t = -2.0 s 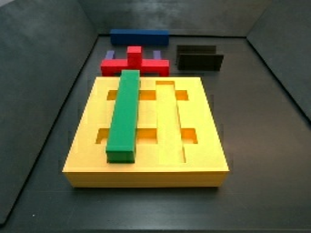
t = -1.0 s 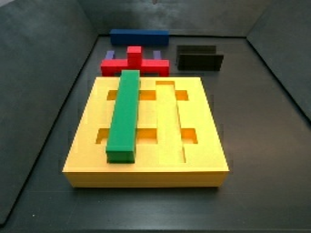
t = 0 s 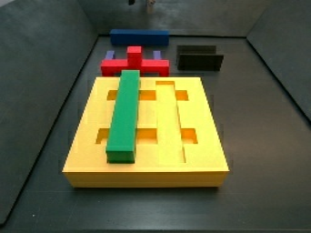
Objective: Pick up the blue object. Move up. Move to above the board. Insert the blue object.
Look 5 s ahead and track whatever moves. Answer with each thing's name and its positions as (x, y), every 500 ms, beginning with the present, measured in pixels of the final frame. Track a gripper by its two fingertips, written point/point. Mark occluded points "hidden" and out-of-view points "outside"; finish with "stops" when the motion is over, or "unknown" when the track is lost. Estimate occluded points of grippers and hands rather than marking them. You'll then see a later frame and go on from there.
robot gripper: (150, 13)/(131, 4) (148, 14)/(133, 5) (146, 18)/(135, 8) (144, 23)/(138, 13) (141, 31)/(138, 20) (138, 38)/(138, 28) (137, 41)/(138, 32) (137, 40)/(137, 33) stops

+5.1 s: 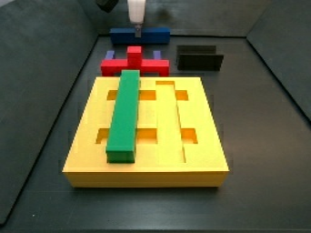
blue rectangular bar: (140, 36) (140, 15) hidden hidden hidden hidden hidden hidden (148, 13) (160, 43) (169, 74)
robot gripper: (138, 37)/(138, 32) (139, 16)/(139, 11) outside outside outside outside outside outside outside (178, 30)/(143, 28) (184, 64)/(152, 62)

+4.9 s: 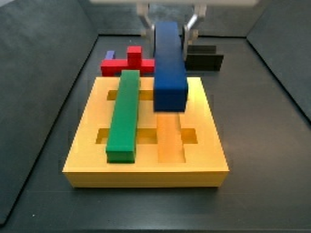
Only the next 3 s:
blue rectangular bar: (170, 69) (167, 93) (173, 107) (176, 113) (174, 117) (173, 118) (170, 119)
robot gripper: (185, 59)/(153, 57) (182, 84)/(152, 83) (186, 99)/(158, 98) (188, 104)/(160, 103) (186, 108)/(158, 108) (185, 108)/(157, 109) (182, 111)/(155, 110)

